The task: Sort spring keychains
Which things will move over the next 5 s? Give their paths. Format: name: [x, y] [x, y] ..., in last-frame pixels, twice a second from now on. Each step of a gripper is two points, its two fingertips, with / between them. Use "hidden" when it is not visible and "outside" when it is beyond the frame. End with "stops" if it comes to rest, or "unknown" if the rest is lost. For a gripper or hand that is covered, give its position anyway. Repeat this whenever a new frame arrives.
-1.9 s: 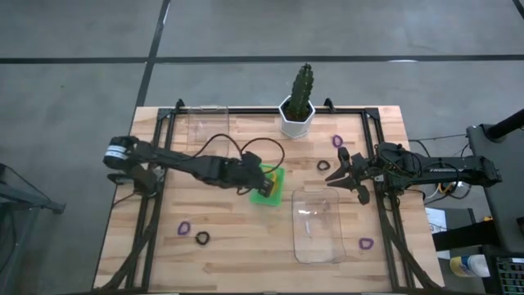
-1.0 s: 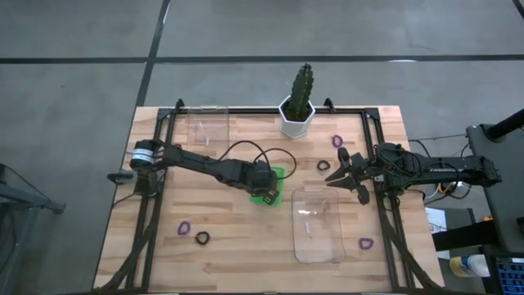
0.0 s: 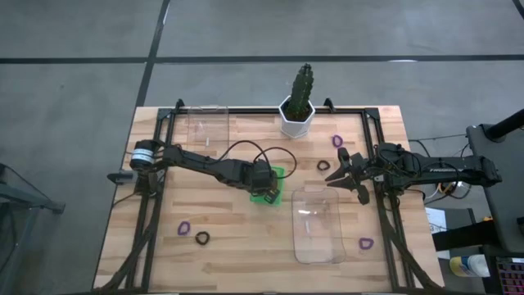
robot's left gripper: [263, 183]/[266, 185] [262, 174]/[266, 179] [239, 159]/[243, 165] [217, 165]/[218, 170] [211, 164]/[212, 170] stops
robot's right gripper: [327, 185]/[325, 181] [324, 177]/[323, 173] [327, 160]/[328, 158] [328, 147]/[329, 146] [332, 150]/[334, 149] [332, 144]/[336, 143] [332, 146]/[340, 143] [329, 150]/[338, 146] stops

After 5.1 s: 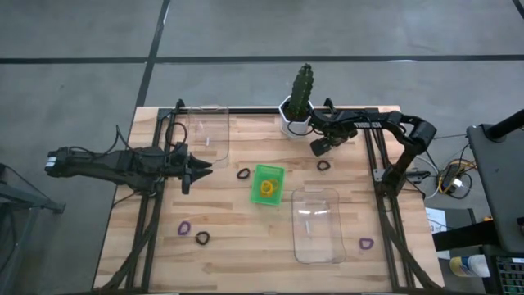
purple spring keychain: hidden hidden hidden [324, 156] [324, 181] [324, 206] hidden hidden hidden hidden [313, 212]
robot's right gripper: [328, 148]/[335, 145] [337, 151]/[337, 151] [334, 155]/[334, 155] [327, 158]/[327, 158] [331, 172]/[331, 171] [330, 209]/[330, 209] [325, 224]/[325, 224] [320, 216]/[320, 216] [320, 217]/[320, 216] [319, 218]/[323, 214] [347, 228]/[350, 226]

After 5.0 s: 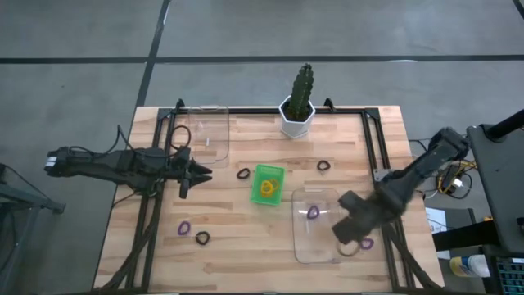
robot's right gripper: [347, 228]/[350, 226] [371, 234]/[377, 232] [374, 242]/[380, 238] [373, 241]/[378, 235] [372, 240]/[374, 232] [374, 241]/[375, 233] [373, 246]/[374, 239] [369, 243]/[372, 236] [372, 236]/[372, 235] stops

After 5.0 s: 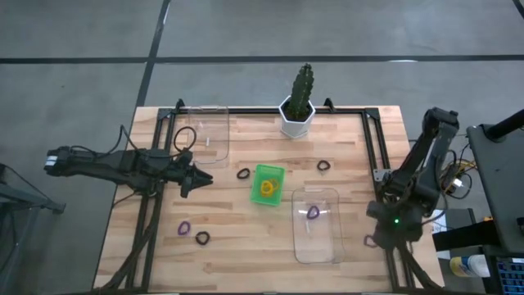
purple spring keychain: [371, 241] [369, 232] [386, 234] [361, 217] [340, 212] [323, 213] [316, 218] stops
robot's right gripper: [374, 240]/[374, 239] [365, 232]/[365, 232] [382, 230]/[381, 230] [358, 213]/[358, 213] [339, 210]/[339, 210] [322, 210]/[322, 210] [321, 218]/[321, 218] [316, 220]/[316, 219] [317, 216]/[317, 216] stops

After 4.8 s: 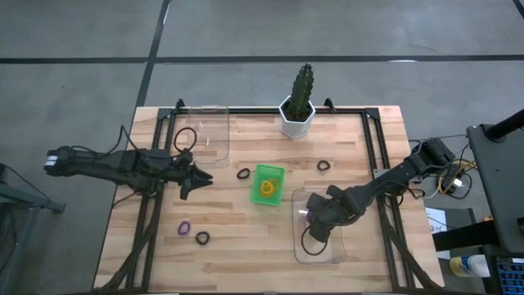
robot's left gripper: [212, 177]/[212, 182] [212, 177]/[212, 181] [211, 179]/[211, 183] [205, 180]/[207, 184] [196, 196]/[199, 200] [184, 215]/[189, 219] [181, 216]/[186, 220] [179, 225]/[184, 229] stops
robot's right gripper: [316, 217]/[318, 214] [311, 205]/[313, 202] [320, 187]/[321, 185] [322, 187]/[323, 185] [332, 182]/[332, 180] [341, 182]/[340, 180] stops

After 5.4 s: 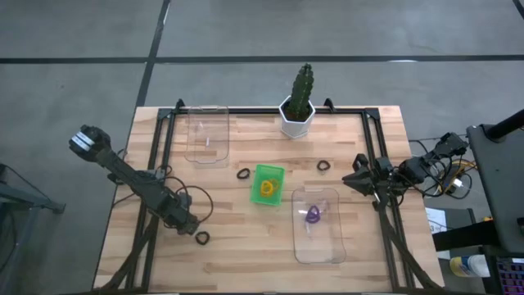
purple spring keychain: hidden hidden [215, 209] [228, 207] [252, 197] [277, 183] [297, 171] [297, 168] stops
robot's left gripper: [181, 223]/[183, 224] [185, 224]/[185, 224] [198, 214]/[198, 214] [232, 202]/[232, 202] [246, 187]/[246, 187] [284, 174]/[284, 174] [296, 165]/[296, 165] stops
robot's right gripper: [343, 183]/[342, 180] [343, 183]/[342, 180] [343, 182]/[342, 180] [342, 176]/[341, 174] [343, 180]/[341, 177] [330, 188]/[328, 179] [315, 185]/[317, 173] [303, 178]/[307, 167] [298, 171]/[304, 161] [297, 167]/[302, 159] [299, 163]/[299, 163]

